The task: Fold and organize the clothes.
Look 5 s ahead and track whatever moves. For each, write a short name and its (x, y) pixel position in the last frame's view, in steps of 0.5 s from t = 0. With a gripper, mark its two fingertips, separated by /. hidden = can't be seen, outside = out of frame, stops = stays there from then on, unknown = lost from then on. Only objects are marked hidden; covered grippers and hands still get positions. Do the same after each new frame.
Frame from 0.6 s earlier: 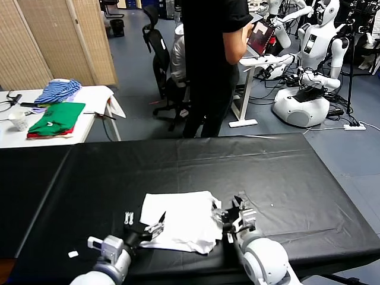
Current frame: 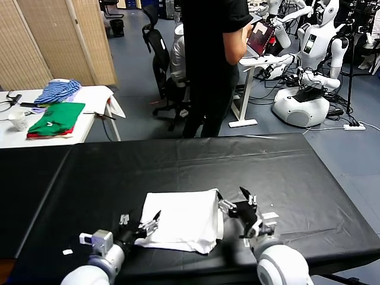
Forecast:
white T-shirt with pink print: (182, 220) (183, 220) (184, 220) (188, 221) (160, 210) (108, 191) (89, 191) (123, 197) (149, 200) (155, 200) (160, 202)
robot's left gripper: (142, 209)/(165, 213) (137, 211)/(159, 212) (144, 217)/(163, 217) (157, 223)/(172, 223) (159, 218)/(161, 218) (101, 192)/(105, 192) (79, 179)/(84, 181) (160, 210)/(163, 213) (176, 213)/(179, 215) (180, 202)/(187, 205) (181, 210)/(202, 220)
robot's right gripper: (237, 187)/(213, 191) (244, 191)/(218, 194) (250, 194)/(224, 197) (252, 195)/(226, 198) (252, 196)/(225, 199) (252, 195)/(226, 197) (253, 196)/(227, 197) (255, 199)/(229, 200) (248, 206)/(222, 208) (249, 209)/(223, 210) (248, 206)/(223, 206)

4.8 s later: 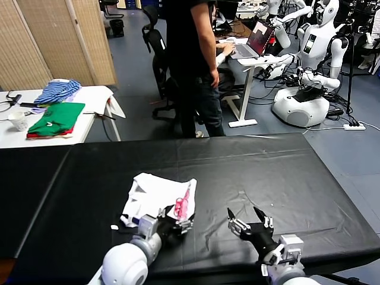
white T-shirt with pink print: (159, 201) (161, 202) (163, 203) (164, 204) (171, 202) (185, 201) (189, 200) stops
robot's left gripper: (176, 205)/(198, 215) (171, 200)/(192, 206) (122, 195)/(147, 199) (116, 198)/(142, 202) (116, 198)/(142, 201) (117, 202)/(143, 204) (113, 197)/(140, 198) (107, 194)/(136, 194) (118, 199)/(145, 201) (128, 196)/(154, 199) (130, 194)/(157, 199)
robot's right gripper: (250, 208)/(224, 209) (241, 203)/(217, 203) (212, 202)/(190, 206) (203, 204)/(182, 209) (196, 204)/(193, 205) (215, 196)/(213, 197) (229, 191)/(214, 194) (248, 183)/(223, 188) (270, 190)/(243, 192) (271, 195)/(243, 195) (274, 199)/(245, 198)

